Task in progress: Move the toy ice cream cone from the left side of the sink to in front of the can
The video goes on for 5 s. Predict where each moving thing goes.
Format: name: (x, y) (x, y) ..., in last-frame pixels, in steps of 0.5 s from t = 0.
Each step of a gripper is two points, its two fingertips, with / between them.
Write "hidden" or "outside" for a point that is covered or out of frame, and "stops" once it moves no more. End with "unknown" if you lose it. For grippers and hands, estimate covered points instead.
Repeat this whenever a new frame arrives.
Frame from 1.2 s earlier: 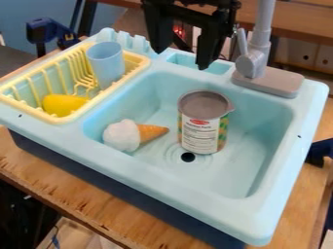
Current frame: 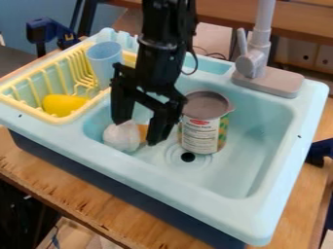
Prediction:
toy ice cream cone: (131, 135) (132, 132) (140, 129) (154, 118) (169, 106) (182, 115) (194, 138) (193, 138) (196, 141) (189, 163) (190, 164)
black robot gripper: (120, 123)/(152, 144) (114, 123)/(146, 145) (114, 132)/(146, 154) (130, 127)/(166, 142) (145, 122)/(186, 130) (164, 138)/(205, 136) (186, 170)/(224, 155) (195, 169)/(221, 146) (207, 169)/(228, 146) (209, 173)/(231, 146) (206, 159)/(234, 133)

